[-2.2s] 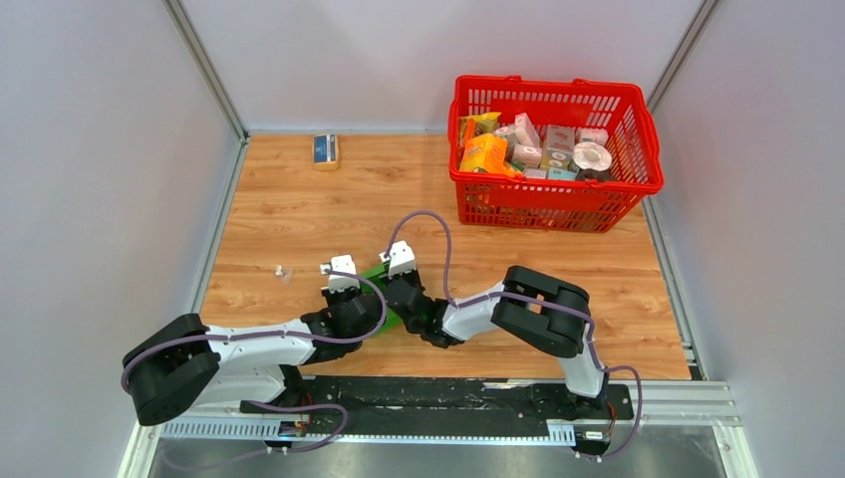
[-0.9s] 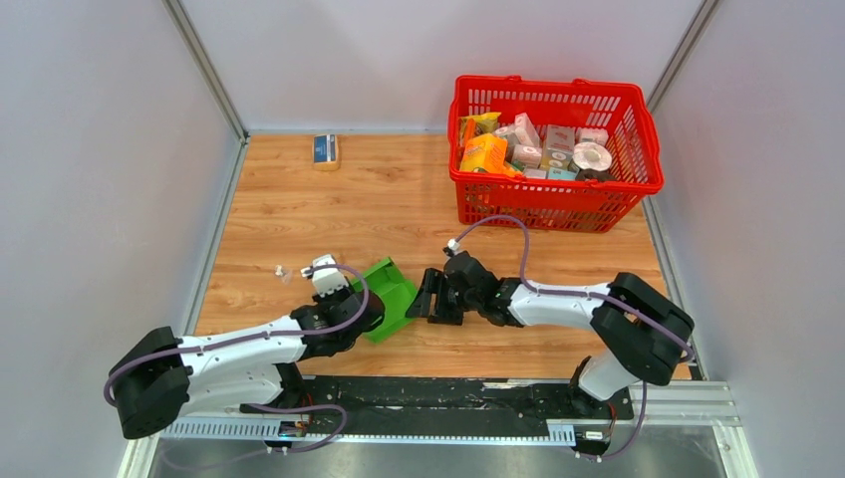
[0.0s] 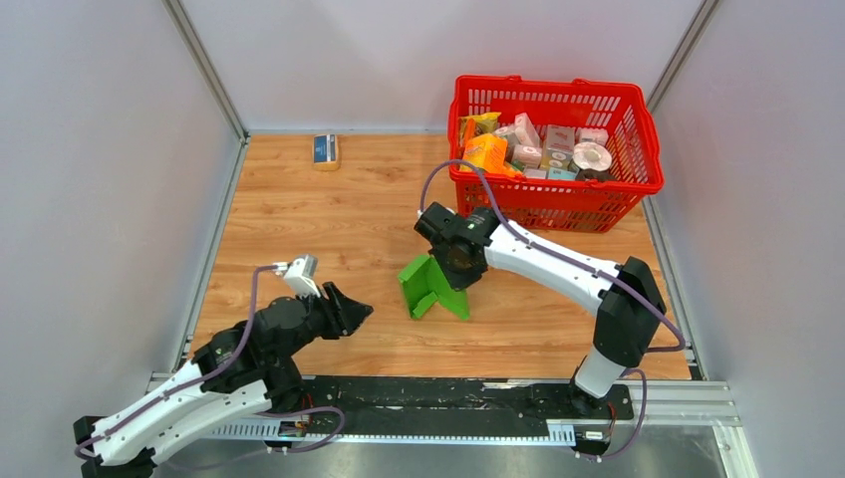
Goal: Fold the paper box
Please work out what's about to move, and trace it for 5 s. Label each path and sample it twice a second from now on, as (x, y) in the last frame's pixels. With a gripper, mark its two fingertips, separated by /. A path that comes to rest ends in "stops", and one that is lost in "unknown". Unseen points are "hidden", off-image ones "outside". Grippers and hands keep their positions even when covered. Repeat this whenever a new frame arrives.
green paper box: (433, 288) (413, 290) (405, 285) (405, 284) (393, 287) (370, 294) (362, 302) (355, 302) (388, 298) (412, 296) (421, 296)
robot's left gripper: (359, 308)/(372, 307) (336, 299)/(349, 297) (353, 304)/(363, 303) (405, 333)/(405, 333) (414, 319)/(414, 319) (418, 314)/(418, 314) (354, 320)/(364, 319) (326, 325)/(337, 324) (331, 325)/(341, 323) (375, 314)/(385, 312) (388, 309)/(399, 307)
robot's right gripper: (461, 287)/(463, 285) (420, 278)/(434, 261) (467, 268)/(495, 260) (461, 279)/(464, 278) (439, 279)/(442, 277) (434, 284)/(442, 279) (407, 294)/(420, 286) (382, 293)/(387, 290) (407, 287)/(407, 286) (452, 298)/(452, 298) (455, 301)/(455, 301)

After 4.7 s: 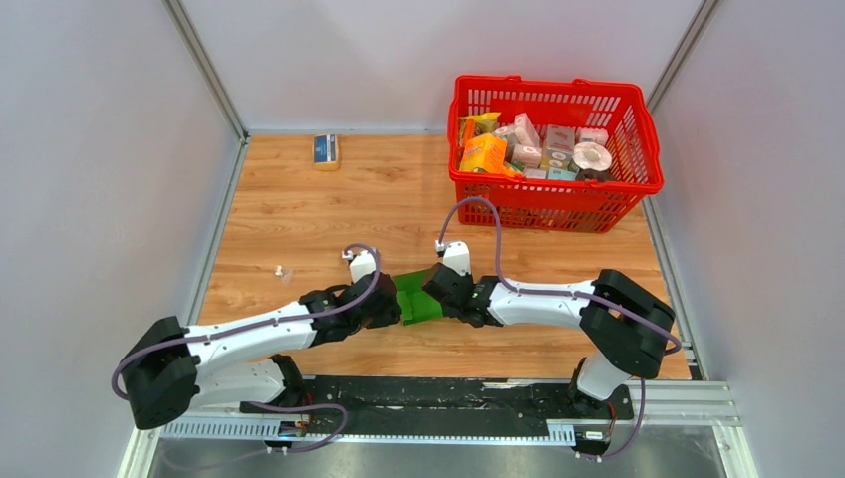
green paper box: (419, 296) (422, 297) (428, 292) (437, 297) (434, 301) (434, 301) (430, 299) (429, 303) stops
robot's left gripper: (387, 310)/(398, 308) (390, 306)/(403, 304) (400, 305)/(400, 305) (404, 301)/(404, 301) (404, 303)/(404, 303) (403, 304)/(403, 304) (388, 312)/(398, 313) (376, 315)/(391, 315) (344, 321)/(359, 320) (326, 313)/(343, 310) (273, 291)/(297, 274)
robot's right gripper: (453, 299)/(453, 299) (454, 303)/(454, 303) (453, 305)/(453, 305) (461, 305)/(478, 304) (462, 306)/(475, 304) (449, 309)/(456, 307) (447, 301)/(447, 301) (444, 305)/(445, 304) (452, 303)/(453, 303) (448, 298)/(467, 292) (463, 308)/(483, 299)

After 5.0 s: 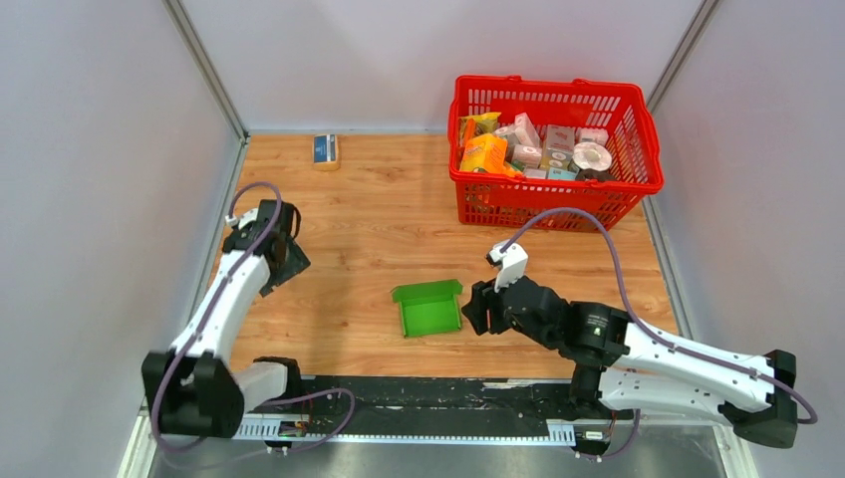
small clear packet: hidden (283, 273) (283, 273) hidden hidden hidden hidden (445, 318) (445, 318) hidden hidden
robot's left gripper: (272, 288)/(295, 272) (270, 275)/(290, 260) (272, 279)/(287, 265) (280, 277)/(285, 271) (285, 279)/(285, 279) (373, 306)/(373, 306) (431, 302)/(443, 304) (377, 297)/(399, 304) (371, 292)/(392, 299) (364, 299)/(385, 302) (358, 302)/(379, 305)
robot's right gripper: (464, 309)/(483, 299) (472, 307)/(490, 295) (474, 308)/(492, 295) (475, 308)/(493, 296) (476, 310)/(494, 298) (481, 298)/(502, 289) (493, 295)/(514, 292) (470, 309)/(485, 303) (456, 318)/(462, 314) (455, 322)/(455, 322) (434, 319)/(434, 319)

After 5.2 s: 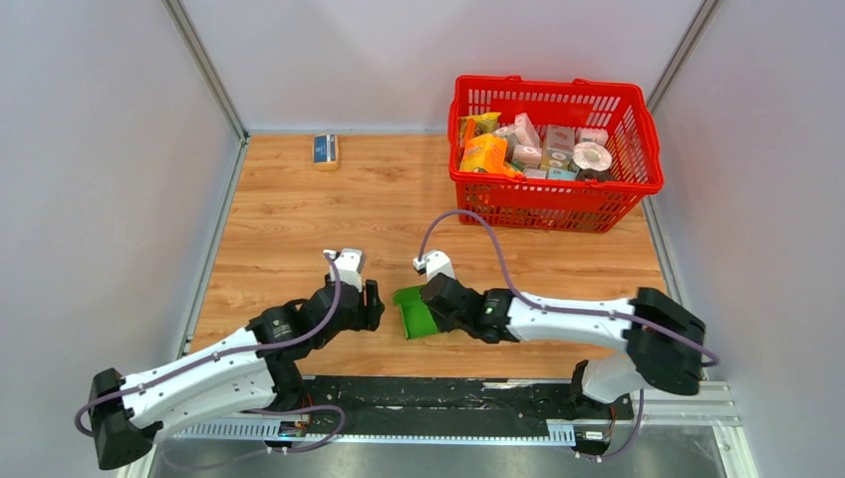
green paper box: (425, 310) (430, 309) (430, 309) (430, 306) (429, 298) (427, 291) (426, 286) stops
robot's left gripper: (361, 301)/(383, 305) (385, 288)/(404, 299) (393, 289)/(403, 296) (395, 294)/(399, 297) (398, 272)/(398, 272) (402, 257)/(402, 257) (397, 269)/(397, 269) (399, 275)/(399, 275) (394, 278)/(394, 278) stops
robot's right gripper: (434, 312)/(441, 308) (463, 293)/(480, 285) (457, 292)/(468, 285) (453, 288)/(455, 286) (453, 272)/(453, 272) (454, 263)/(454, 263) (449, 271)/(450, 271) (450, 282)/(452, 282) (456, 274)/(490, 278) (434, 274)/(452, 289) (418, 267)/(424, 275)

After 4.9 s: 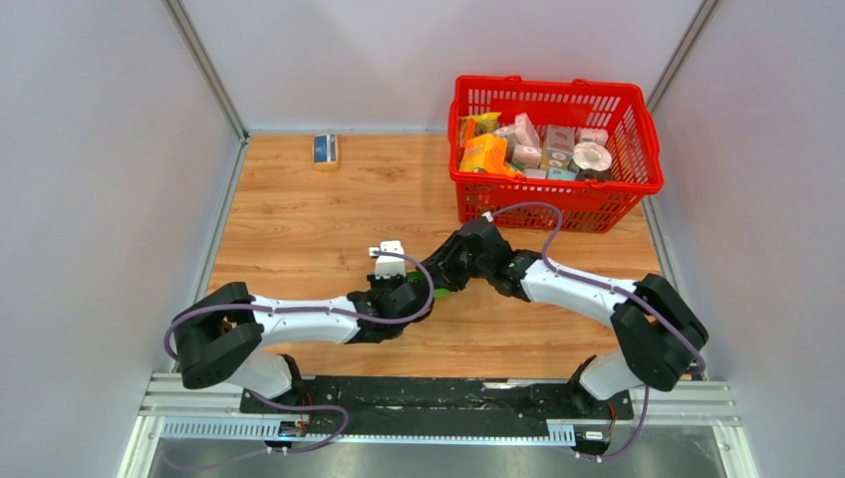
robot's left gripper: (394, 280)/(394, 280) (381, 291)/(393, 291) (385, 296)/(394, 296) (414, 290)/(420, 290) (411, 302)/(416, 302) (392, 290)/(405, 290) (382, 314)/(398, 309) (385, 312)/(399, 302) (392, 308)/(405, 296) (399, 304)/(412, 292) (414, 288)/(418, 284)
robot's right gripper: (418, 266)/(426, 276) (419, 270)/(422, 274) (429, 288)/(440, 297) (441, 283)/(454, 286) (424, 276)/(429, 277) (437, 284)/(446, 284) (442, 274)/(451, 273) (446, 279)/(449, 279) (449, 278)/(451, 278) (456, 274)/(457, 274) (458, 273)/(459, 273)

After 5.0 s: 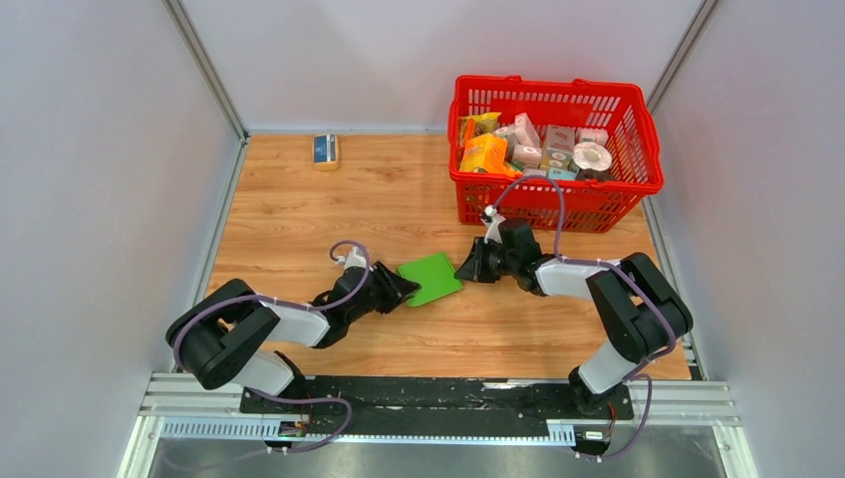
green paper box: (429, 279) (420, 285) (412, 295) (412, 312) (417, 315) (424, 322) (432, 329) (429, 332) (421, 339) (415, 342) (415, 342)
robot's left gripper: (414, 290)/(418, 285) (408, 295)/(413, 290) (393, 314)/(395, 309) (393, 327)/(393, 321) (377, 318)/(384, 303) (351, 308)/(366, 304) (383, 298)/(391, 298) (379, 295)/(391, 293) (414, 293)/(419, 293) (402, 327)/(404, 327) (401, 327)/(403, 327)
robot's right gripper: (457, 273)/(458, 273) (455, 288)/(479, 282) (407, 337)/(423, 301) (411, 327)/(419, 305) (418, 319)/(424, 305) (441, 309)/(449, 299) (435, 330)/(447, 313) (420, 342)/(435, 321) (413, 346)/(425, 333) (414, 352)/(426, 340) (443, 355)/(452, 352)

